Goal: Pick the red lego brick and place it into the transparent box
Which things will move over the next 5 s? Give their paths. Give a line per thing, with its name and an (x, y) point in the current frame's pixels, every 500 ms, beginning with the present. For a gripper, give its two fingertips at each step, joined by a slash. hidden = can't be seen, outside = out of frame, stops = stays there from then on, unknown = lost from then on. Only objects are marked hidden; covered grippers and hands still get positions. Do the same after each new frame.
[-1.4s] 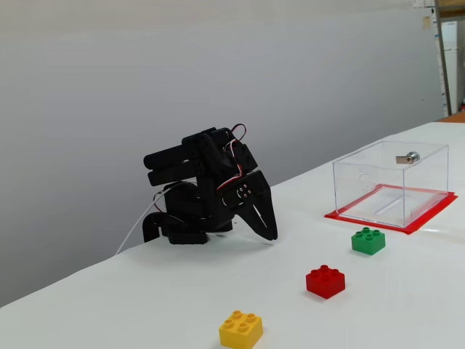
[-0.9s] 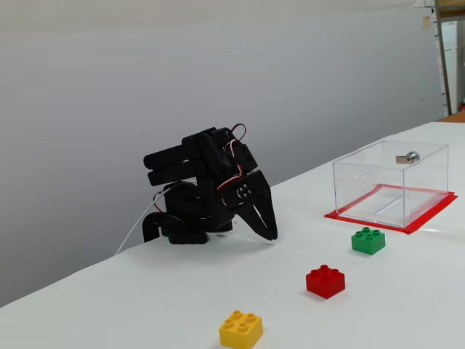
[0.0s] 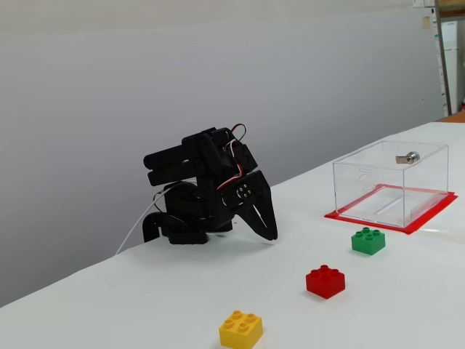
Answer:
gripper: (272, 238)/(272, 238) (272, 238)/(272, 238) (272, 238)/(272, 238) (276, 225)/(276, 225) (288, 211)/(288, 211) (302, 222)/(302, 222) (311, 235)/(311, 235) (316, 239)/(293, 253) (326, 248)/(296, 265) (329, 258)/(295, 277) (336, 263)/(301, 283)

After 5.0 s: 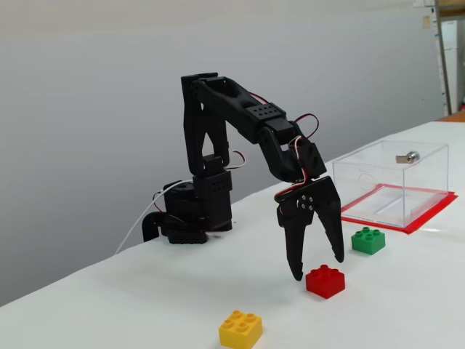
red lego brick: (325, 281) (328, 281) (331, 280) (332, 265) (332, 231) (331, 197) (339, 167) (352, 139) (364, 111) (377, 131) (390, 164)
gripper: (336, 263)/(301, 283) (340, 274)/(306, 294) (341, 279)/(307, 299) (341, 281)/(326, 290) (348, 259)/(333, 268) (346, 221)/(331, 229) (355, 171)/(343, 177) (382, 124)/(381, 127) (366, 119)/(371, 121) (360, 124)/(369, 126) (372, 144)/(381, 146)

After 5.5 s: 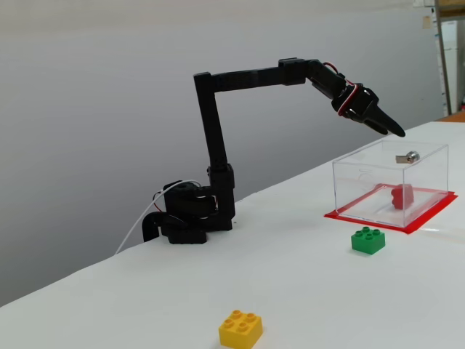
gripper: (373, 139)/(392, 143) (373, 139)/(381, 141) (383, 102)/(384, 102) (367, 43)/(367, 43) (321, 74)/(320, 74) (304, 121)/(303, 122) (302, 173)/(301, 174) (299, 225)/(298, 226) (281, 240)/(280, 241) (265, 242)/(263, 242) (265, 242)/(263, 242)

